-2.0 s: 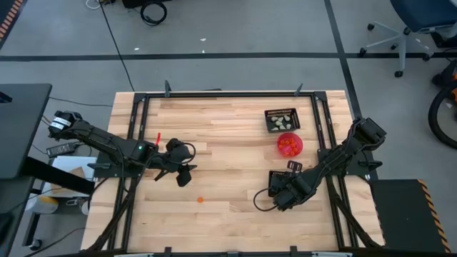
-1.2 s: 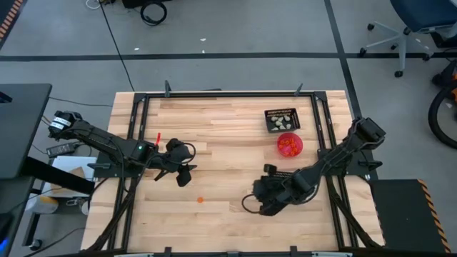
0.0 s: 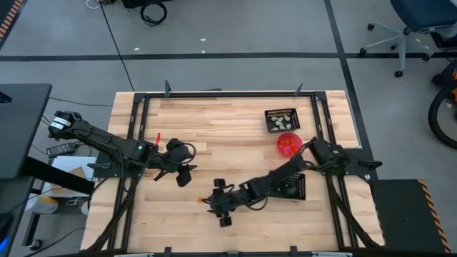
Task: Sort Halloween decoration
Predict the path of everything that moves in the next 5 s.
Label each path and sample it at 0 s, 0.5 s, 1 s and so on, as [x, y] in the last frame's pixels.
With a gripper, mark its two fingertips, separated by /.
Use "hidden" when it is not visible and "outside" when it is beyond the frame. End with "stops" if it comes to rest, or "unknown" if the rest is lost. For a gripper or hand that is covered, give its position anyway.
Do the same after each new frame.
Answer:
robot's right gripper: [208, 211]/[207, 200] [201, 208]/[199, 197] [199, 205]/[198, 195] [200, 203]/[199, 198] [205, 200]/[204, 195] [211, 196]/[210, 191] [226, 182]/[226, 177] [252, 162]/[253, 158] [266, 153]/[268, 149] [284, 145]/[287, 141] [291, 148]/[295, 144]

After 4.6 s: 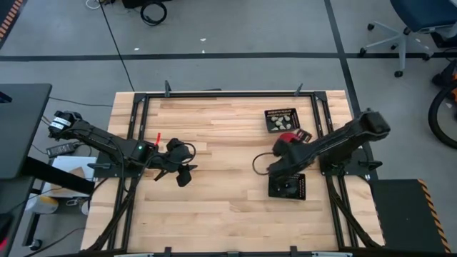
robot's right gripper: [288, 146]/[291, 142] [291, 148]/[295, 144] [288, 149]/[294, 143] [288, 148]/[293, 142] [279, 139]/[284, 133] [279, 135]/[283, 129] [284, 130]/[286, 125] [291, 124]/[294, 120] [294, 123]/[297, 119] [285, 132]/[287, 128] [285, 132]/[287, 128]

